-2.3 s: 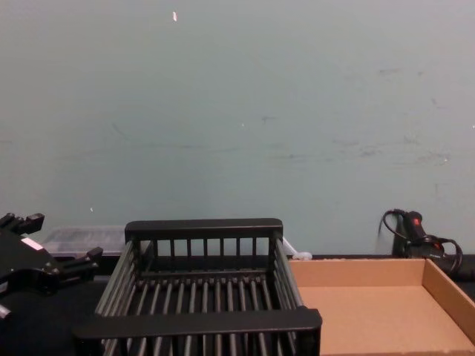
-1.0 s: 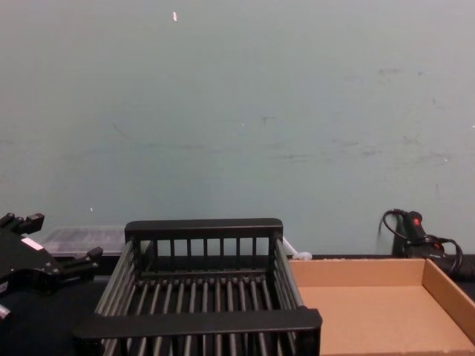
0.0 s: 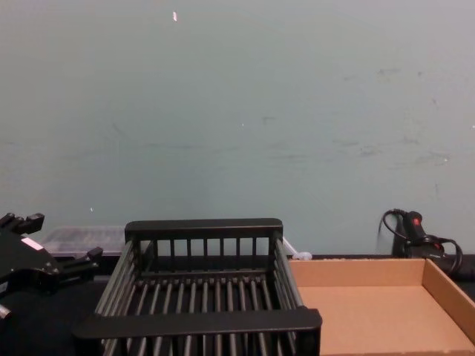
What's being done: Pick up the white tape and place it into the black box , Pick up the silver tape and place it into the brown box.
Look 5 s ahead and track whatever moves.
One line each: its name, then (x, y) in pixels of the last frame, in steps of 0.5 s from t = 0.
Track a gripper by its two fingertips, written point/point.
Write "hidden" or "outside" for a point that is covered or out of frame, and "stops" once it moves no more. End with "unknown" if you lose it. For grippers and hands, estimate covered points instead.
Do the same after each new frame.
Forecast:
white tape roll: hidden hidden hidden hidden (471, 353) (443, 327) (396, 295) (345, 270) (299, 256) (267, 253) (253, 277)
robot's right gripper: outside outside outside outside outside (465, 297)/(470, 295) (412, 264)/(417, 261) (363, 239)/(368, 237) (316, 227)/(321, 224) (282, 224)/(287, 222) (271, 219)/(276, 216)

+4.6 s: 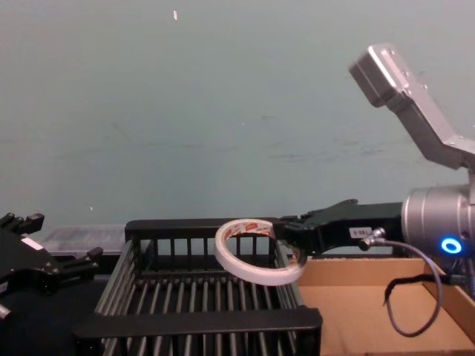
white tape roll: (260, 252) (251, 284) (242, 315) (243, 332) stops
robot's right gripper: (278, 223)/(283, 221) (271, 219)/(276, 216) (267, 220)/(278, 215) (256, 226)/(285, 211) (250, 229)/(292, 209) (264, 217)/(307, 198) (308, 226)/(350, 203) (340, 289)/(378, 258) outside/(378, 321) outside outside

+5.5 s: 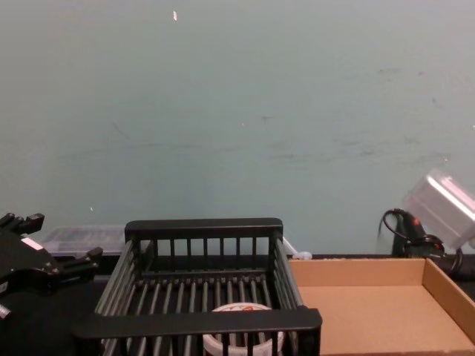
robot's right gripper: outside outside outside outside outside outside outside outside outside (389, 312)/(397, 305) (392, 284)/(401, 279)

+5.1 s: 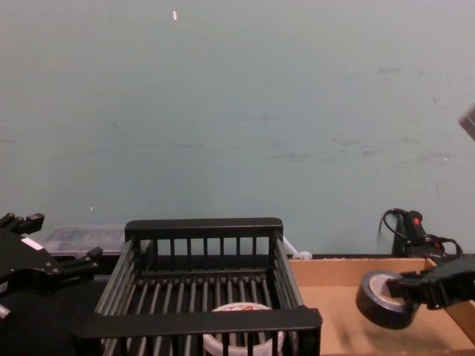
silver tape roll: (387, 300) (389, 296) (383, 318) (386, 325) stops
robot's right gripper: (392, 281)/(401, 277) (394, 277)/(403, 273) (389, 279)/(404, 273) (377, 284)/(413, 269) (374, 286)/(417, 268) (380, 278)/(424, 259) (408, 239)/(462, 213) (425, 261)/outside stops

